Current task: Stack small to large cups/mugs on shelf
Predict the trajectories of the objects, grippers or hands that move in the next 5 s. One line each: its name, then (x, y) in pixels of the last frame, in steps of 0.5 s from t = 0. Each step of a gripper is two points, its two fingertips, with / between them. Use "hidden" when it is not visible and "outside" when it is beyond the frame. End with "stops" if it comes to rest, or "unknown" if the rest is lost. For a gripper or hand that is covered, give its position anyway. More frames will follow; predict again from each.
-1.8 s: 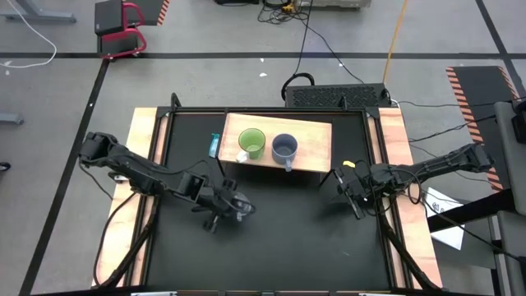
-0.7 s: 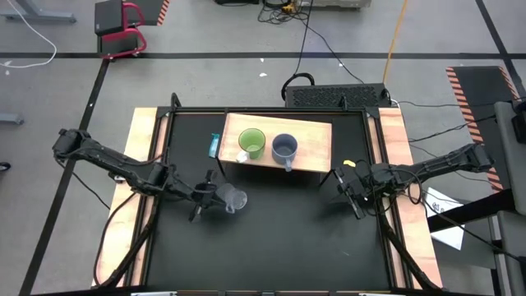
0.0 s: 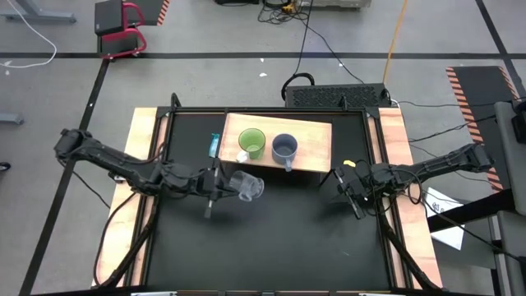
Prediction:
clear plastic cup with handle: (247, 186) (272, 182) (297, 172) (315, 158) (327, 140) (323, 142) (314, 150) (311, 156) (311, 159) (309, 163) (303, 186)
left gripper: (238, 190)/(237, 195) (264, 184)/(263, 189) (291, 175)/(289, 180) (311, 161)/(309, 166) (323, 143)/(322, 148) (320, 142)/(318, 147) (313, 151)/(311, 156) (311, 158)/(308, 162) (310, 160)/(307, 165) (309, 165)/(306, 170) (303, 186)/(300, 191)

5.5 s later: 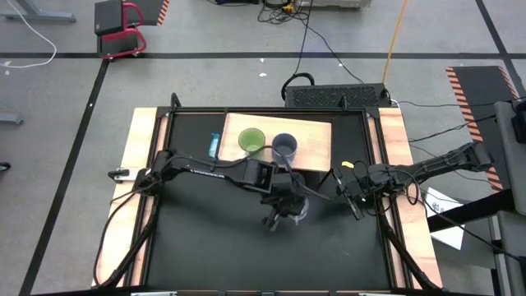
clear plastic cup with handle: (297, 208) (297, 215) (292, 220) (289, 222) (289, 225) (288, 227) stops
left gripper: (297, 208)/(293, 213) (297, 215)/(293, 220) (293, 220)/(289, 224) (291, 222)/(288, 227) (290, 225)/(287, 230) (289, 227)/(286, 232) (289, 228)/(286, 233) (289, 229)/(286, 234) (290, 228)/(285, 234) (291, 226)/(284, 236) (293, 224)/(282, 237)

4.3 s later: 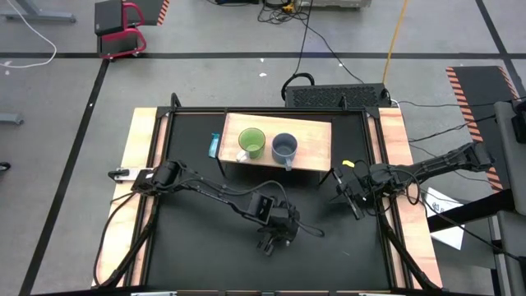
left gripper: (291, 226)/(284, 235) (292, 225)/(283, 237) (293, 224)/(281, 238) (292, 222)/(278, 239) (286, 220)/(273, 237) (280, 218)/(267, 236) (269, 210)/(257, 228) (248, 194)/(238, 210) (233, 180)/(230, 191) (225, 186)/(224, 189) (225, 187)/(224, 190)

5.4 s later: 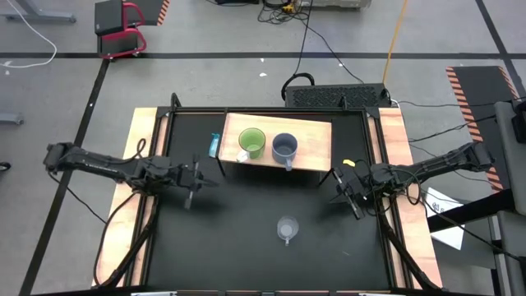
right gripper: (330, 201)/(331, 203) (330, 201)/(331, 203) (330, 201)/(331, 203) (329, 201)/(331, 203) (322, 203)/(324, 206) (308, 210)/(310, 212) (297, 215)/(299, 217) (289, 219)/(290, 222) (283, 222)/(285, 224) stops

